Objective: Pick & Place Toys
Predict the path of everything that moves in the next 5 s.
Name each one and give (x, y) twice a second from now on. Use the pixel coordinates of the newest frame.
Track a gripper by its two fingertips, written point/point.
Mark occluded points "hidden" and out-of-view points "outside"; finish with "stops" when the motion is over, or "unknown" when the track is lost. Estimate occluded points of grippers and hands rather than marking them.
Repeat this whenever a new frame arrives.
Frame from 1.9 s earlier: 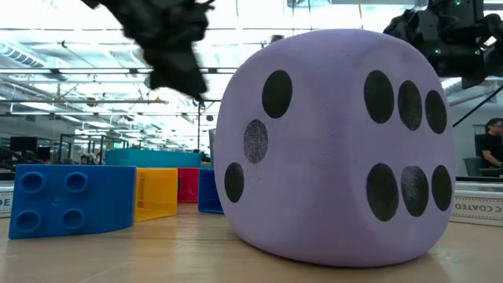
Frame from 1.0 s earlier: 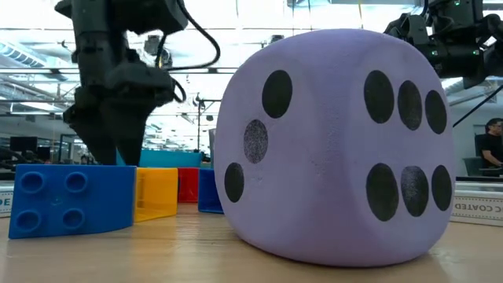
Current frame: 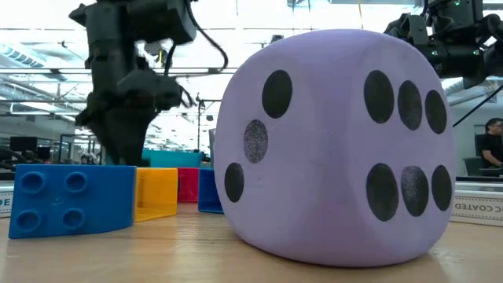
dark green toy block: (135, 171) hidden (301, 24) (305, 28) (306, 28) hidden hidden hidden hidden hidden hidden
robot's left gripper: (126, 172)/(133, 170) (253, 77)/(260, 67) (301, 29)/(306, 14) (308, 34)/(312, 19) (309, 33)/(313, 16) (297, 22)/(300, 6) (288, 20)/(290, 5) (249, 41)/(254, 32) (205, 59)/(210, 51) stops
robot's right gripper: (343, 67)/(337, 84) (350, 51)/(337, 65) (326, 45)/(321, 37) (299, 39)/(299, 29) (299, 41)/(299, 36) (298, 44)/(299, 41) (305, 49)/(307, 48) (342, 86)/(346, 86) (369, 145)/(374, 147) (367, 148)/(376, 151) (347, 104)/(350, 111)

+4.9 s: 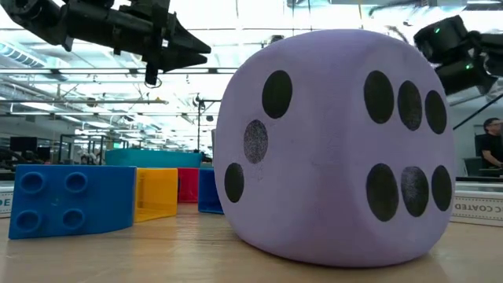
green toy block: hidden hidden hidden hidden hidden hidden (215, 29) (212, 36) (209, 45) hidden hidden
robot's left gripper: (208, 58)/(211, 49) outside outside outside outside (211, 80)/(213, 74) (264, 60)/(266, 50) (185, 61)/(184, 52) (244, 58)/(243, 50) (295, 71)/(294, 63) (302, 74)/(303, 66)
robot's right gripper: (351, 116)/(355, 122) (345, 83)/(344, 91) (344, 84)/(344, 92) (345, 77)/(343, 85) (346, 70)/(343, 79) (354, 59)/(346, 68) (354, 64)/(346, 73) (348, 69)/(344, 75) (327, 71)/(328, 78) (308, 57)/(306, 70) (284, 63)/(283, 76)

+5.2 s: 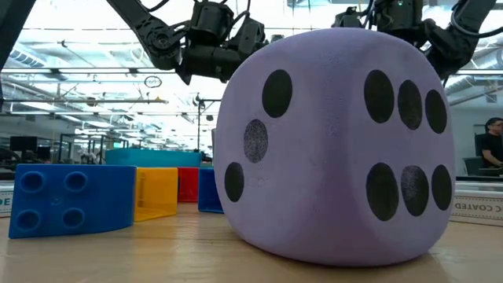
blue single-stud toy block: hidden hidden hidden hidden hidden hidden hidden hidden (145, 187) (158, 184) (158, 185)
red toy block: (187, 185) (187, 185) (187, 185) (187, 185) (187, 185) (187, 185) (187, 185) (187, 185) (187, 185) (197, 185) (203, 184)
robot's left gripper: (302, 78)/(303, 70) (300, 82)/(304, 70) (284, 68)/(289, 47) (284, 71)/(289, 51) (283, 72)/(288, 53) (259, 89)/(263, 68) (183, 107)/(162, 77) (144, 150)/(107, 145) (147, 176)/(108, 178) (156, 175)/(126, 177) (137, 182)/(118, 185)
robot's right gripper: (284, 64)/(283, 74) (287, 68)/(286, 73) (321, 90)/(324, 92) (375, 140)/(382, 139) (373, 142)/(386, 140) (343, 117)/(350, 121) (337, 110)/(343, 114) (336, 108)/(343, 114) (334, 105)/(339, 112) stops

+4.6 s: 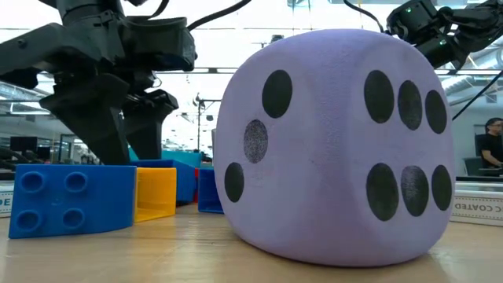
blue single-stud toy block: (161, 183) (157, 185) (153, 186) (163, 151) (197, 84) (232, 49) (250, 46) (252, 49) (255, 49) (257, 48) hidden
robot's left gripper: (155, 175)/(126, 178) (136, 182)/(121, 185) (136, 182)/(135, 182) (156, 159)/(156, 159) (178, 90)/(178, 90) (228, 45)/(228, 45) (232, 49)/(232, 49) (235, 54)/(235, 54) (236, 52)/(236, 52) (237, 47)/(244, 46) (239, 52)/(249, 49)
robot's right gripper: (334, 105)/(339, 112) (334, 106)/(339, 112) (334, 106)/(339, 112) (334, 106)/(339, 112) (332, 102)/(336, 109) (299, 60)/(297, 82) (274, 32)/(263, 69) (246, 42)/(242, 77) (246, 56)/(244, 72) (262, 62)/(260, 72) (328, 103)/(332, 105)

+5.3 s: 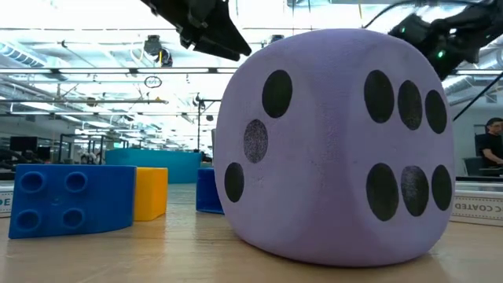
robot's left gripper: (240, 57)/(250, 52) (242, 61)/(252, 53) (243, 60)/(253, 52) (243, 60)/(252, 53) (243, 60)/(252, 53) (243, 61)/(252, 53) (243, 61)/(251, 53) (248, 51)/(248, 24) (152, 107)/(110, 86) (145, 151)/(90, 135) (144, 206)/(97, 209)
robot's right gripper: (372, 135)/(379, 135) (382, 147)/(390, 147) (374, 139)/(389, 138) (368, 136)/(382, 139) (395, 145)/(396, 145) (395, 143)/(395, 143) (394, 140)/(394, 140) (373, 142)/(374, 142) (364, 137)/(365, 137) (360, 136)/(360, 136) (359, 136)/(360, 136)

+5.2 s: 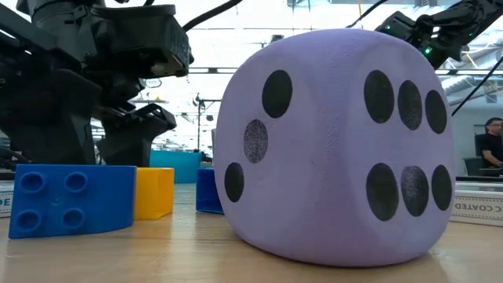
yellow toy block: (144, 193) (152, 162) (231, 44) (272, 22) hidden hidden hidden hidden hidden hidden hidden
robot's left gripper: (145, 205)/(100, 208) (139, 185)/(118, 184) (229, 40)/(230, 34) (275, 33)/(277, 28) (254, 77)/(256, 72) (257, 64)/(258, 58) (294, 76)/(295, 71) (303, 70)/(304, 63) (305, 65)/(306, 58) (304, 67)/(306, 61) (300, 85)/(307, 70)
robot's right gripper: (359, 136)/(360, 136) (359, 136)/(359, 136) (351, 130)/(351, 130) (333, 114)/(333, 114) (333, 115)/(333, 115) (315, 99)/(315, 99) (308, 62)/(305, 69) (306, 54)/(305, 69) (293, 57)/(292, 74) (292, 60)/(291, 70) (298, 57)/(297, 62)

